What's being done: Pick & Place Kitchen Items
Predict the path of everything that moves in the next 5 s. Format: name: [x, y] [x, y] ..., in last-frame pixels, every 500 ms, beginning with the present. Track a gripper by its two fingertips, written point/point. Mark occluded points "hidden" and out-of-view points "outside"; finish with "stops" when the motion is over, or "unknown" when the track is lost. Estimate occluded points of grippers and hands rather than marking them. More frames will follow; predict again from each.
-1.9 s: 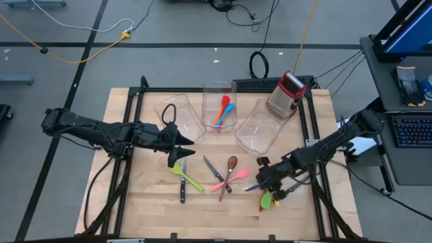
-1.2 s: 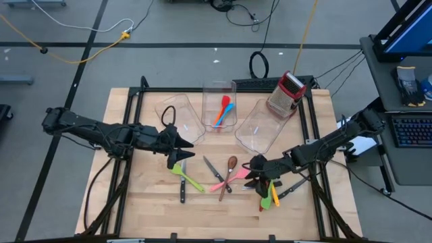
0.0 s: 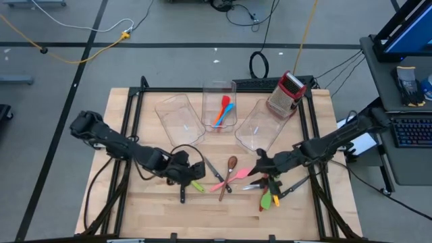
lime green spoon: [186, 178] [186, 178] hidden hidden [186, 178] [188, 174] [189, 171] [198, 170] [213, 169] [223, 165] [228, 162]
robot's left gripper: [194, 178]/[203, 176] [190, 185]/[199, 180] [191, 188]/[200, 183] [192, 188]/[201, 183] [193, 185]/[195, 184] [192, 183]/[193, 182] [194, 176]/[195, 175] [196, 186]/[197, 185] [216, 182]/[218, 182] [235, 180]/[235, 181] [229, 183]/[228, 185]
robot's right gripper: [250, 183]/[248, 176] [266, 175]/[263, 167] [274, 172]/[271, 164] [277, 170]/[274, 163] [277, 170]/[274, 163] [277, 170]/[274, 163] [277, 170]/[274, 163] [276, 169]/[273, 161] [274, 166]/[271, 159] stops

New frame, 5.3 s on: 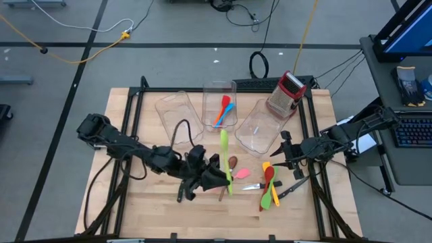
lime green spoon: [227, 162] [222, 153] [190, 123] [177, 110] [178, 116] [178, 118] [178, 119] [178, 123] stops
robot's left gripper: [232, 180]/[231, 182] [224, 170]/[225, 170] [190, 132]/[192, 132] [177, 120]/[179, 120] [182, 127]/[183, 127] [181, 126]/[182, 126] [180, 126]/[182, 126] [178, 126]/[184, 125] [198, 120]/[202, 118] [207, 140]/[211, 140] [220, 161]/[224, 162]

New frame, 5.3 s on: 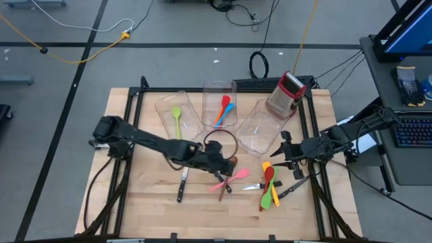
brown wooden spoon: [228, 178] [228, 178] [228, 178] [228, 178] [228, 178] [228, 178] [227, 178] [227, 177] [229, 181] [234, 184] [241, 188]
robot's left gripper: [226, 166]/[232, 168] [228, 171]/[234, 173] [228, 169]/[234, 170] [227, 171]/[234, 172] [227, 171]/[233, 173] [227, 173]/[233, 175] [228, 170]/[231, 170] [230, 168]/[232, 169] [238, 171]/[239, 171] [236, 172]/[238, 173] [255, 173]/[256, 175]

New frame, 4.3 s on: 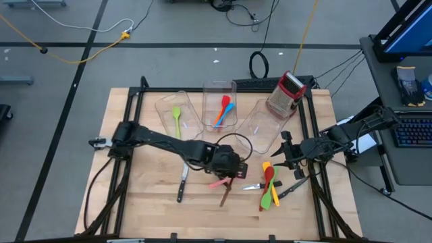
brown wooden spoon: [231, 183] [238, 187] [246, 190] [248, 189] [237, 176] [206, 145] [183, 112] [180, 106] [181, 114] [181, 118] [182, 120]
robot's left gripper: [236, 173]/[238, 174] [244, 170]/[245, 171] [259, 185]/[259, 187] [255, 194]/[253, 196] [244, 171]/[246, 171] [200, 140]/[202, 140] [180, 105]/[182, 106] [178, 104]/[179, 104] [180, 111]/[181, 111] [180, 113]/[182, 113] [182, 116]/[183, 116]

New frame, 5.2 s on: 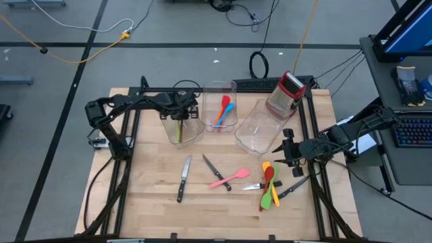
robot's left gripper: [182, 116]/[184, 116] [180, 115]/[186, 115] [182, 110]/[192, 111] [193, 110]/[201, 112] [205, 131]/[212, 135] [214, 149]/[216, 157] [212, 150]/[212, 155] [198, 145]/[198, 150] [183, 144]/[182, 148] stops
robot's right gripper: [274, 160]/[273, 153] [274, 161]/[273, 153] [274, 160]/[273, 153] [273, 160]/[274, 154] [273, 162]/[274, 156] [270, 170]/[270, 163] [274, 172]/[276, 166] [273, 173]/[275, 167] [271, 174]/[274, 165] stops

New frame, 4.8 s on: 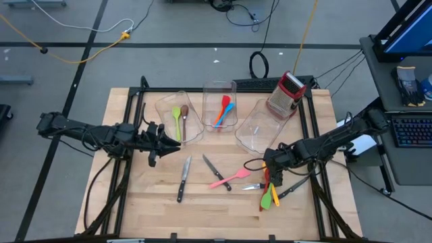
robot's right gripper: [269, 173]/[273, 162] [271, 183]/[271, 171] [273, 187]/[270, 175] [269, 192]/[265, 180] [270, 193]/[265, 181] [274, 192]/[268, 181] [273, 192]/[268, 182] [272, 191]/[268, 184] [270, 191]/[267, 186] [270, 191]/[268, 187] [270, 191]/[269, 190]

